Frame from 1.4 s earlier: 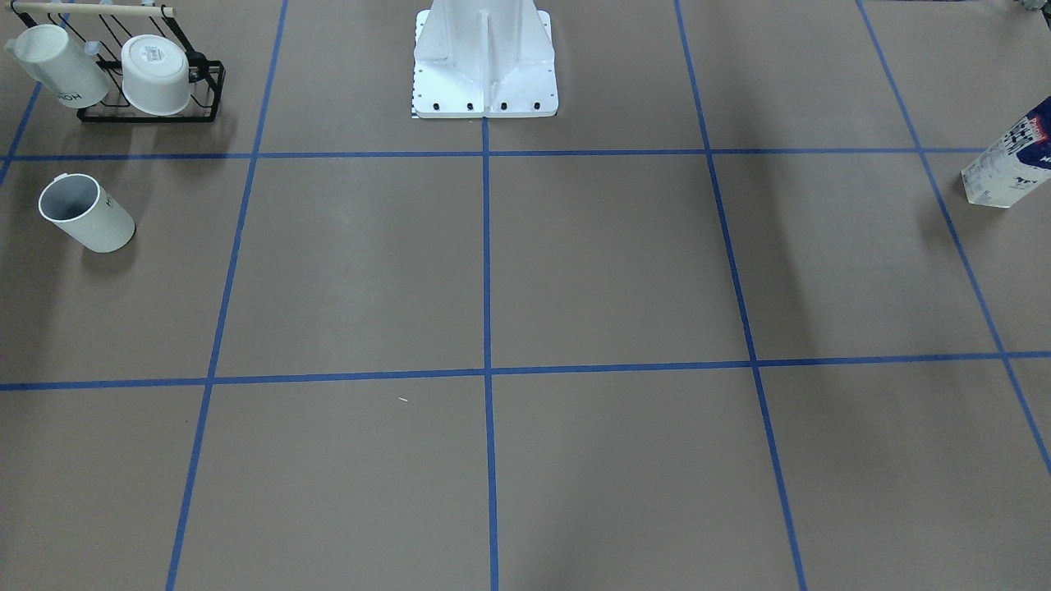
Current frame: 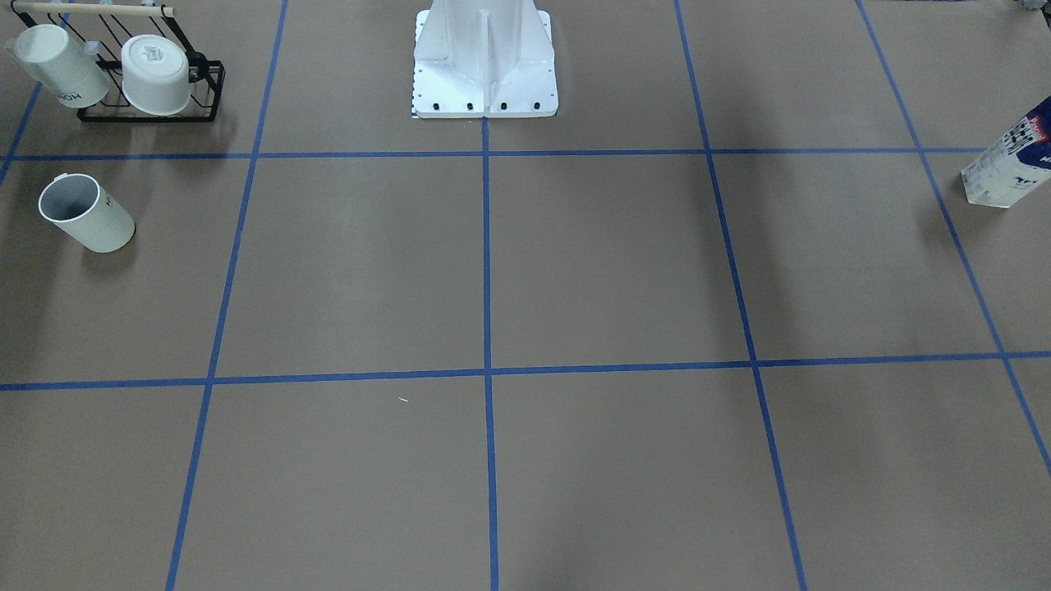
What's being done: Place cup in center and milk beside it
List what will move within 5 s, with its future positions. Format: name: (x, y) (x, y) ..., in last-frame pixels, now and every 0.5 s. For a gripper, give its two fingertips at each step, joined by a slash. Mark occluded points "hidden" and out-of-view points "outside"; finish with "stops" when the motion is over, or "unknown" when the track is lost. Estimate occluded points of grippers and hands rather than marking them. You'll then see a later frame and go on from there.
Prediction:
white mug: (87, 212) (87, 212) (87, 212) (87, 212) (87, 212) (192, 232) (301, 254) (419, 290) (516, 327) stops
robot's right gripper: outside outside (39, 204)/outside (70, 201)/(16, 214) (69, 207)/(44, 213) (60, 207)/(57, 208) (214, 232)/(212, 232) (433, 287)/(430, 287) (499, 313)/(495, 312) (513, 333)/(470, 321) (514, 337)/(452, 321)

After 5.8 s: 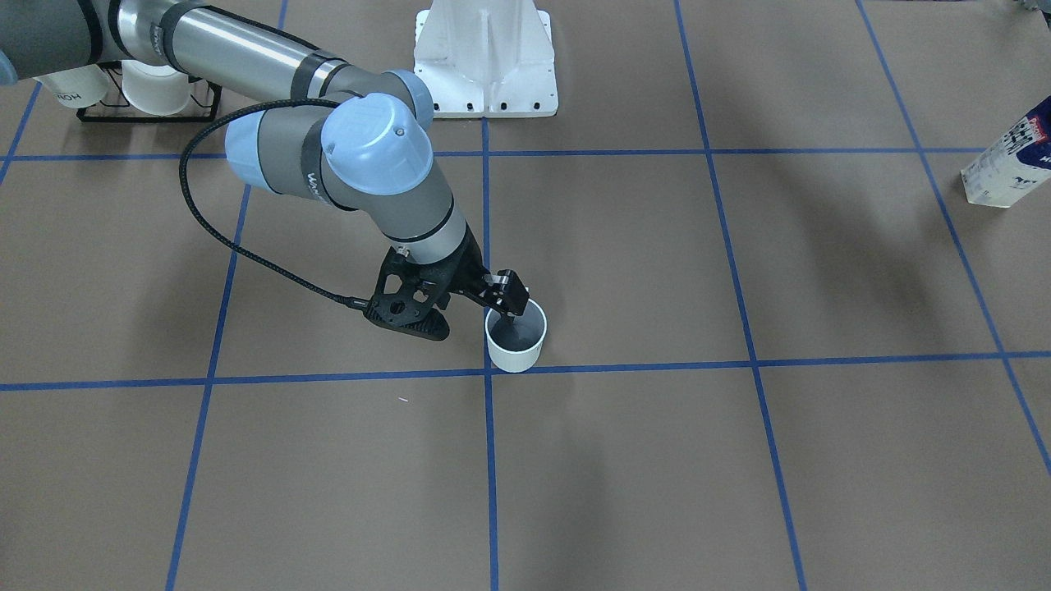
white mug: (516, 333) (516, 333) (516, 333) (516, 333) (513, 332) (505, 329) (496, 326) stops
blue and white milk carton: (1017, 158) (1020, 182) (1024, 206) (971, 267) (825, 322) (708, 328) (592, 334) (551, 337) stops
robot's left gripper: outside outside outside outside (829, 308)/(798, 309) (624, 330)/(592, 332) (589, 320)/(557, 322) (579, 314)/(541, 316) (593, 305)/(523, 308) (718, 247)/(646, 245) (1003, 215)/(923, 208)
robot's right gripper: (512, 325)/(451, 311) (510, 323)/(449, 309) (480, 302)/(420, 290) (334, 309)/(275, 299) (161, 326)/(96, 323) (65, 285)/outside (60, 279)/outside (68, 279)/(3, 282) (69, 285)/(4, 287) (68, 288)/(3, 290) (29, 292)/outside

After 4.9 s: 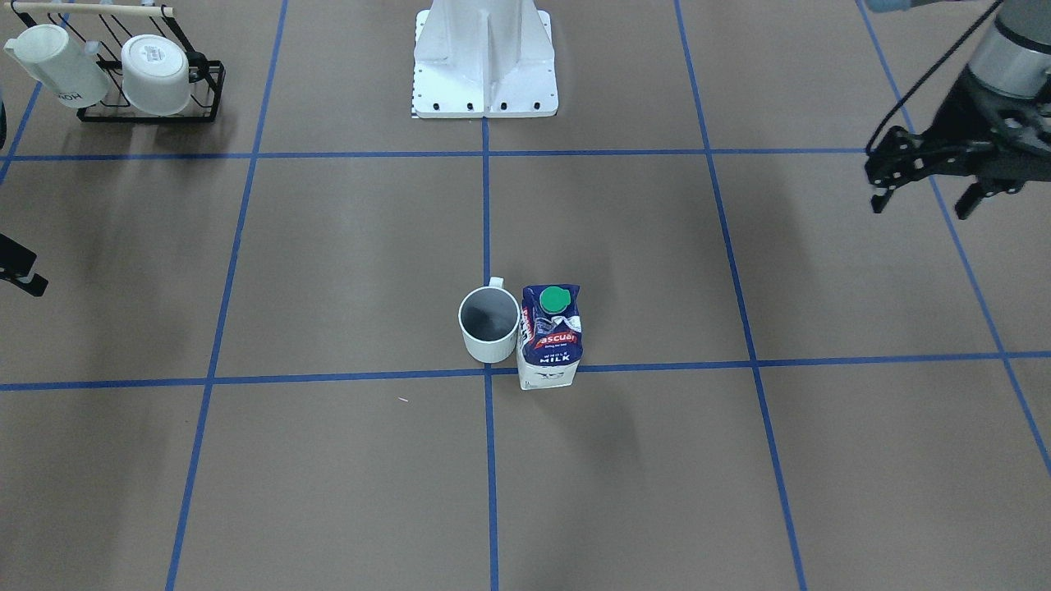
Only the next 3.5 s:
robot's left gripper: (952, 217)/(874, 211) outside/(1038, 203) outside/(1049, 202) outside/(1041, 204) outside/(1034, 214) outside/(1033, 212) stops
robot's right gripper: (41, 291)/outside outside outside outside outside outside outside outside

